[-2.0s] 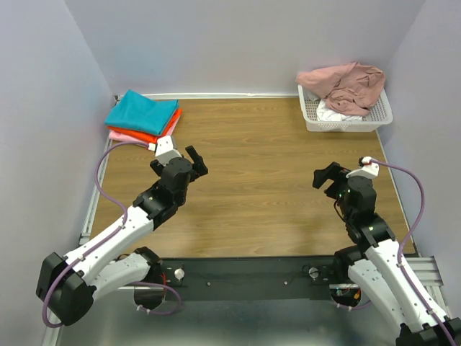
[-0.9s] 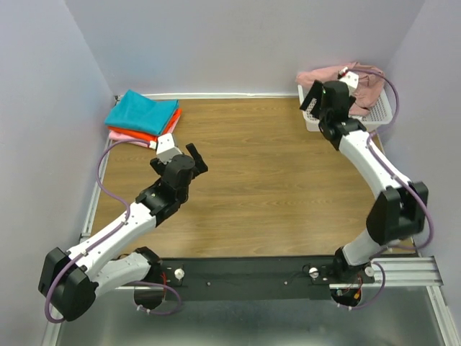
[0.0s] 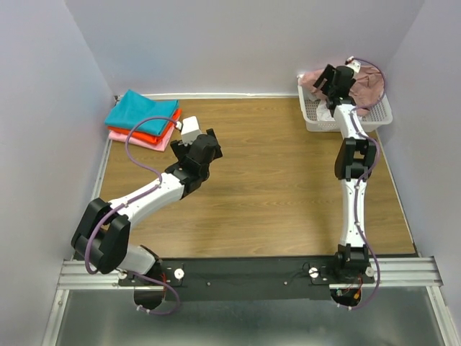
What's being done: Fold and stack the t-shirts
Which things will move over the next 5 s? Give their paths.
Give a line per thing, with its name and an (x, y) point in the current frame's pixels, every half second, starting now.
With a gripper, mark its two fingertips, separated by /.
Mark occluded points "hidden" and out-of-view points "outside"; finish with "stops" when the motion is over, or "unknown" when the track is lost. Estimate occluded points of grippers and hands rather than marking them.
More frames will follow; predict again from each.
dusty pink printed t-shirt: (347, 87) (349, 86) (342, 79) (293, 71) (219, 112) (246, 184) stops
robot's left gripper: (188, 152)/(212, 143) (190, 150)/(213, 142) (187, 145)/(210, 135) (179, 151)/(201, 140) (167, 167)/(187, 153) (181, 191)/(202, 181) (207, 206)/(226, 201) (205, 220)/(225, 213) (214, 209)/(221, 206) (221, 205)/(221, 205) (216, 188)/(216, 188)
robot's right gripper: (318, 78)/(334, 87) (330, 79)/(330, 79) (350, 29)/(350, 29) (299, 17)/(299, 17) (249, 51)/(249, 51) (296, 162)/(318, 171) (307, 163)/(329, 174) (306, 166)/(328, 177) (305, 167)/(327, 177) (299, 172)/(322, 180) (289, 183)/(310, 186)

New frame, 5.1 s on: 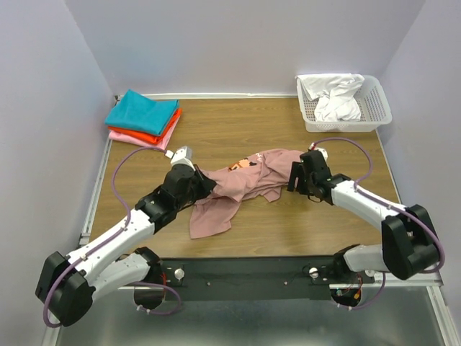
dusty pink printed t-shirt: (243, 186) (237, 185) (234, 174) (258, 137) (252, 112) (257, 100) (249, 151) stops
robot's left gripper: (215, 182)/(215, 182) (209, 177)/(209, 177) (203, 138)/(203, 138) (173, 103)/(173, 103) (179, 67)/(179, 67) (176, 95)/(180, 93) (159, 183)/(177, 169) (180, 193)/(196, 183) (192, 179)/(199, 175) (194, 182)/(194, 182) (181, 172)/(181, 172)
robot's right gripper: (289, 186)/(309, 189) (296, 183)/(297, 183) (307, 143)/(307, 143) (345, 111)/(345, 111) (332, 79)/(332, 79) (335, 107)/(335, 107) (311, 182)/(334, 190) (311, 183)/(334, 193) (312, 181)/(335, 191) (312, 184)/(335, 196) (316, 199)/(332, 209)

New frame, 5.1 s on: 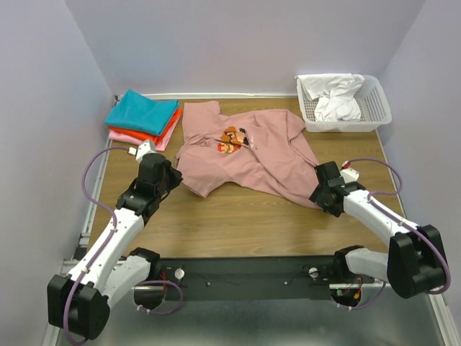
dusty pink printed t-shirt: (249, 151) (248, 151) (241, 148) (228, 141) (223, 131) (218, 121) (224, 73) (224, 105) (232, 145) (233, 152) (232, 156)
robot's left gripper: (180, 173)/(180, 173) (177, 174)/(177, 174) (173, 163)/(173, 163) (121, 113)/(121, 113) (60, 47)/(60, 47) outside outside (141, 146)/(141, 146) (158, 191)/(158, 191) (151, 189)/(151, 189) (155, 192)/(155, 192)
robot's right gripper: (317, 200)/(332, 210) (320, 200)/(329, 207) (325, 183)/(325, 183) (361, 126)/(361, 126) (404, 82)/(404, 82) (344, 55)/(344, 55) (350, 23)/(350, 23) (315, 129)/(315, 129) (316, 187)/(316, 187) (321, 194)/(321, 194) (321, 200)/(321, 200)

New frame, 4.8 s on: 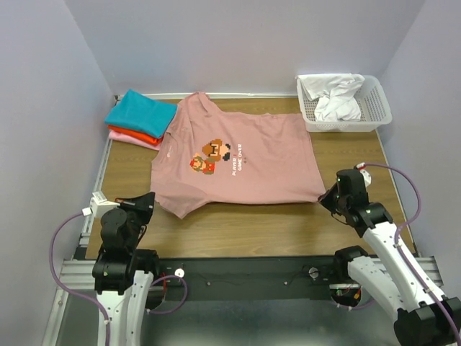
robot's left gripper: (152, 193)/(152, 193) (156, 186)/(156, 186) (157, 166)/(157, 166) (165, 148)/(165, 148) (175, 138)/(175, 138) (173, 137)/(193, 127) (193, 167)/(214, 161) (187, 173)/(206, 164) (188, 166)/(199, 161) (193, 166)/(193, 166) (198, 146)/(198, 146)
robot's right gripper: (321, 198)/(321, 198) (322, 195)/(322, 195) (320, 179)/(320, 179) (316, 169)/(316, 169) (316, 167)/(316, 167) (306, 157)/(328, 167) (292, 165)/(312, 174) (289, 170)/(309, 178) stops

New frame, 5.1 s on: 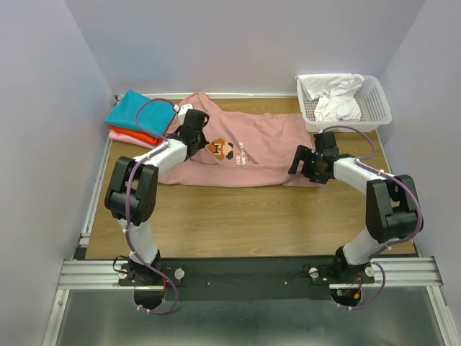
dusty pink printed t-shirt: (233, 147) (237, 145) (238, 144) (238, 144) (238, 144) (238, 144) (237, 145) (237, 145) (236, 145) (239, 134) (243, 136)
robot's left gripper: (200, 142)/(200, 142) (215, 130)/(215, 130) (209, 135)/(231, 138) (146, 180)/(164, 166) (155, 177)/(171, 164) (161, 170)/(171, 162) (165, 169)/(165, 169) (158, 166)/(158, 166) (120, 110)/(120, 110) (137, 77)/(137, 77) (134, 102)/(134, 102)
robot's right gripper: (290, 172)/(310, 179) (290, 172)/(310, 179) (290, 172)/(310, 179) (299, 168)/(320, 176) (309, 175)/(329, 187) (313, 178)/(331, 189) (311, 180)/(318, 185) (322, 178)/(322, 178) (363, 131)/(363, 131) (364, 109)/(364, 109) (372, 111)/(372, 111)

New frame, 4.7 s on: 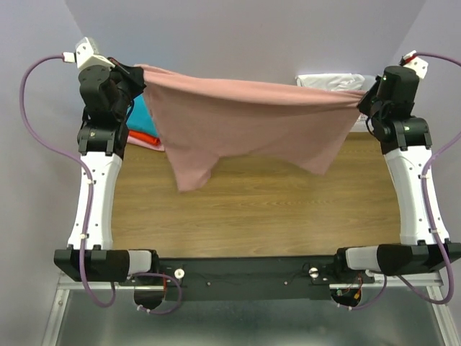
dusty pink printed t-shirt: (243, 121) (242, 147) (241, 172) (242, 175) (242, 177) (242, 177) (243, 174) (245, 176) stops
robot's left gripper: (137, 68)/(137, 68) (148, 151)/(148, 151) (158, 201)/(158, 201) (154, 209)/(161, 190) (144, 192)/(152, 171) (182, 190)/(199, 176) (176, 192)/(192, 177) (163, 204)/(178, 187) (165, 181)/(180, 164) (201, 193)/(221, 182) (201, 196)/(219, 185)
robot's right gripper: (367, 99)/(367, 99) (356, 146)/(356, 146) (337, 201)/(337, 201) (333, 194)/(346, 208) (333, 172)/(352, 189) (305, 187)/(324, 200) (308, 183)/(327, 196) (311, 187)/(329, 201) (308, 175)/(327, 187) (272, 200)/(294, 204) (265, 209)/(288, 210)

